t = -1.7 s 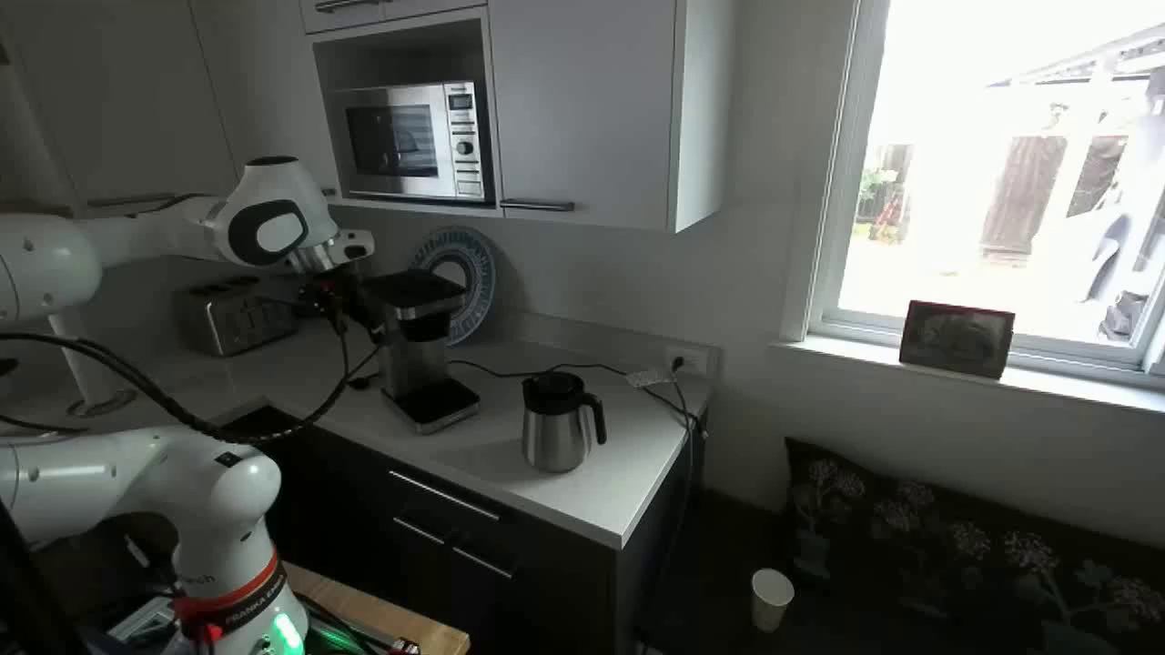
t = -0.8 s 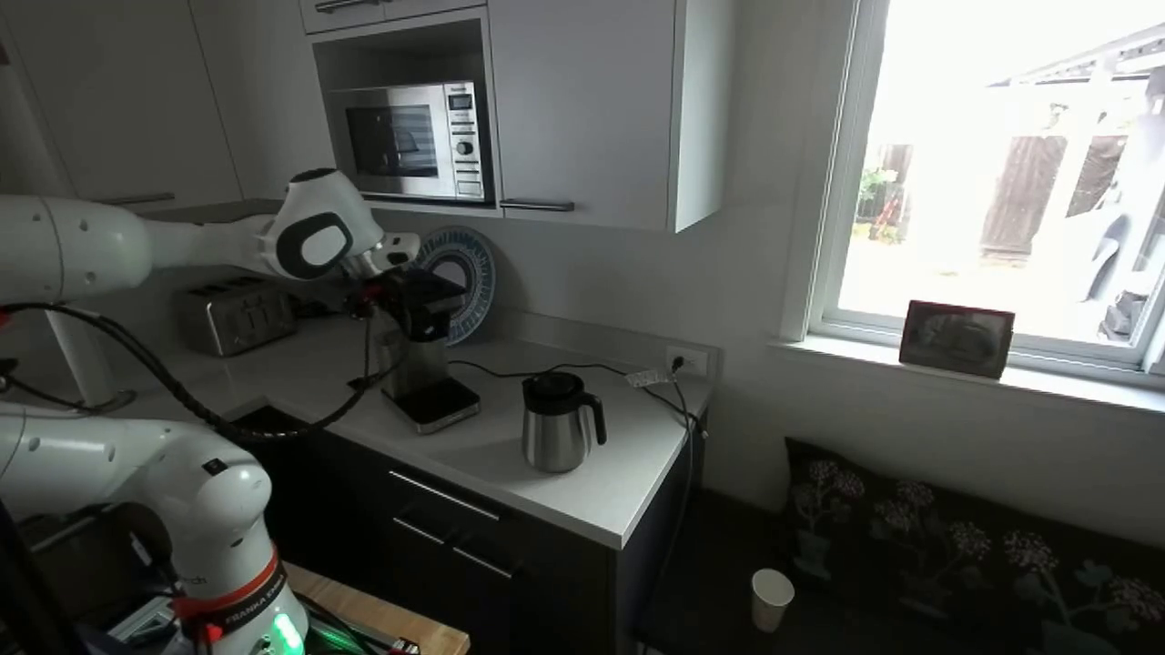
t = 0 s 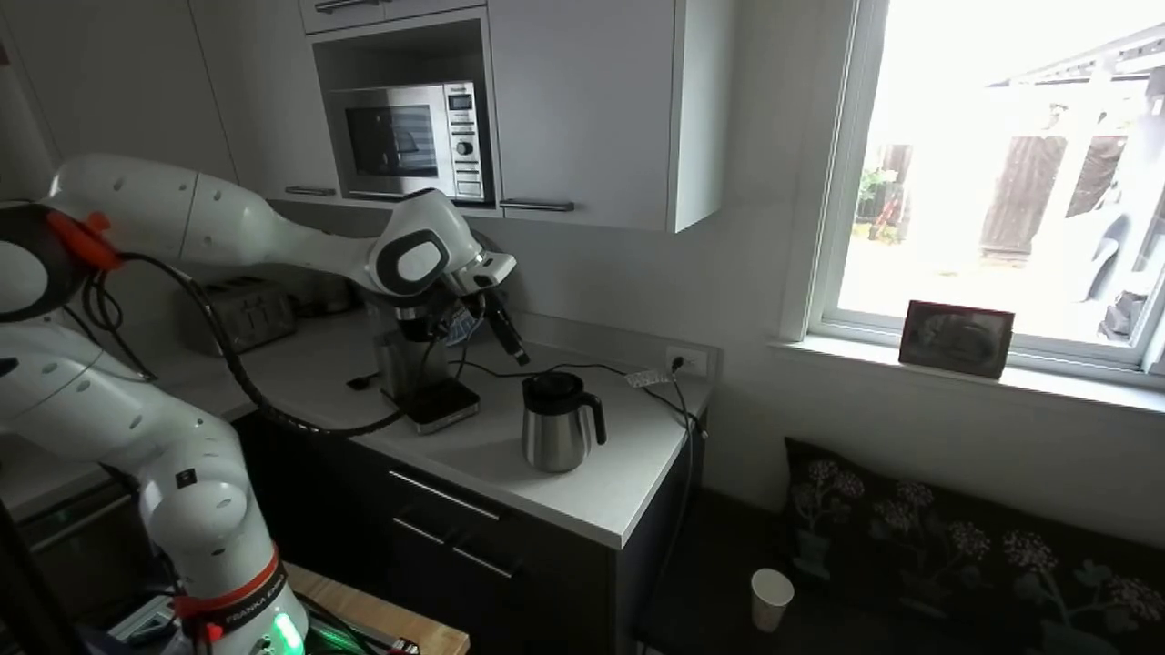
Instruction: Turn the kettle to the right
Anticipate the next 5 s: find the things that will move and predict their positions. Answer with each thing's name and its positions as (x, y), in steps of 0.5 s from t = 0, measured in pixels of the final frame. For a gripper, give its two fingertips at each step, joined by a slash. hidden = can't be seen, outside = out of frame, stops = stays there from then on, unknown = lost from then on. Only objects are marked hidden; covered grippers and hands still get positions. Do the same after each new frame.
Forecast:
gripper: (527, 363)/(519, 344) (532, 370)/(530, 350) (551, 398)/(560, 376) (567, 401)/(580, 377) (572, 407)/(587, 384) (573, 411)/(587, 387) (582, 412)/(596, 388) (581, 416)/(595, 394) (585, 412)/(591, 402) stops

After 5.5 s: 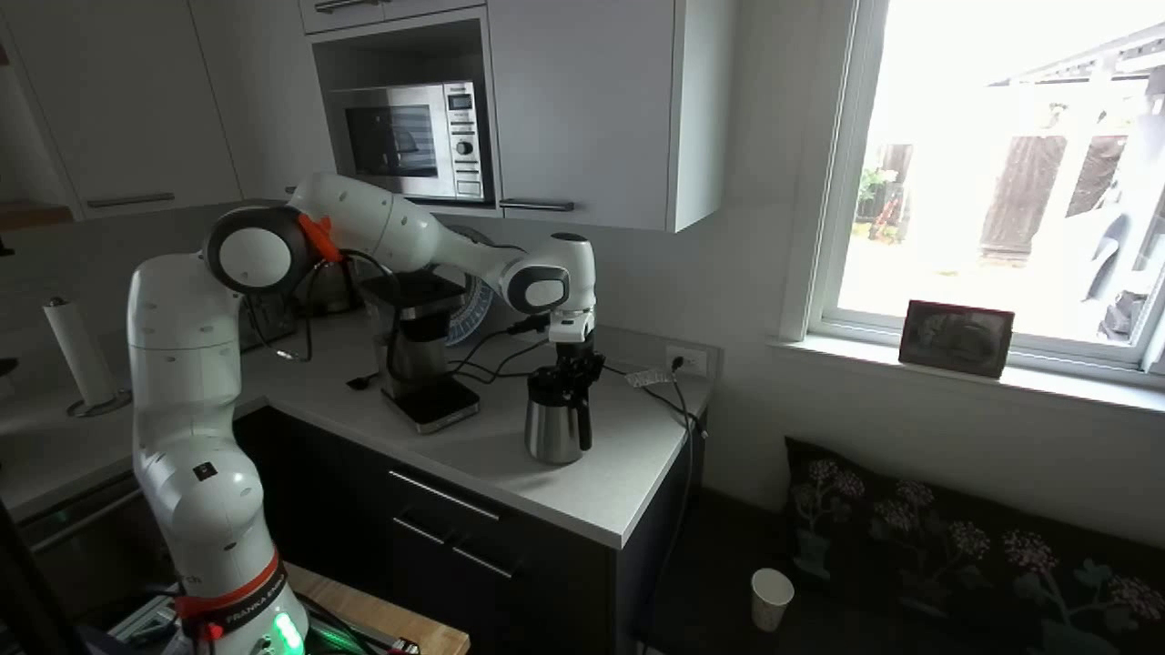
gripper: (573, 408)/(584, 403) (560, 411)/(575, 408) (560, 413)/(575, 411) (561, 414)/(576, 412) (554, 413)/(568, 414) (544, 410)/(557, 412) (538, 404)/(561, 408) (535, 390)/(577, 386) (541, 387)/(583, 373) (544, 386)/(582, 369) (546, 375)/(578, 355)

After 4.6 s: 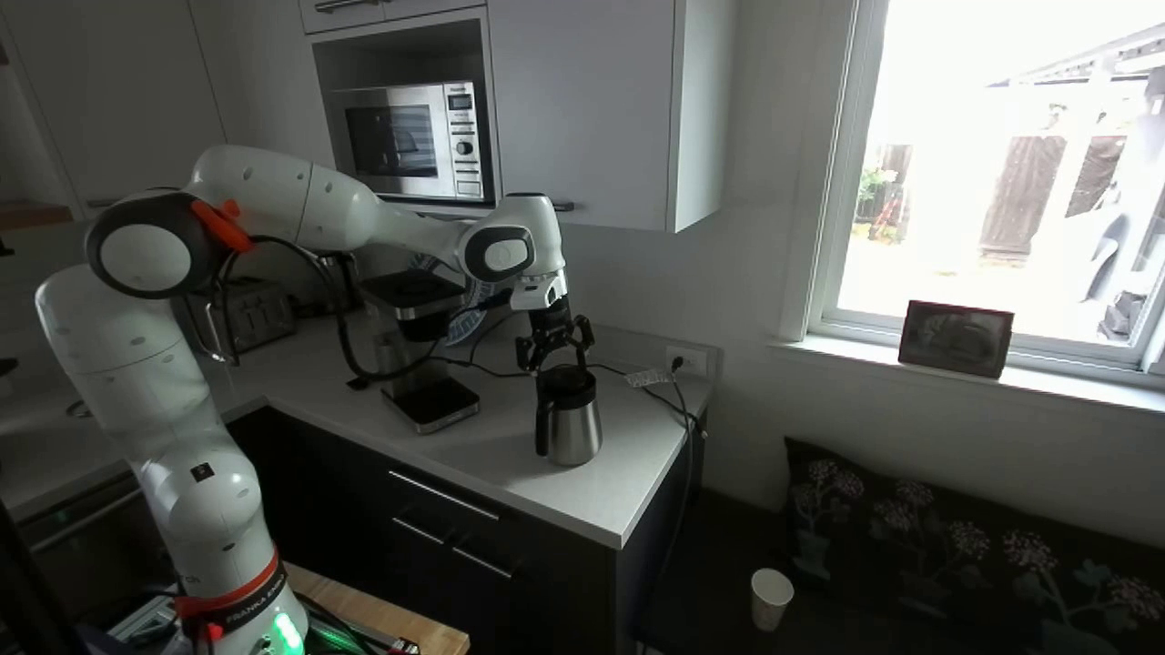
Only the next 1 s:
gripper: (543, 386)/(582, 369) (547, 371)/(576, 348) (547, 353)/(561, 326)

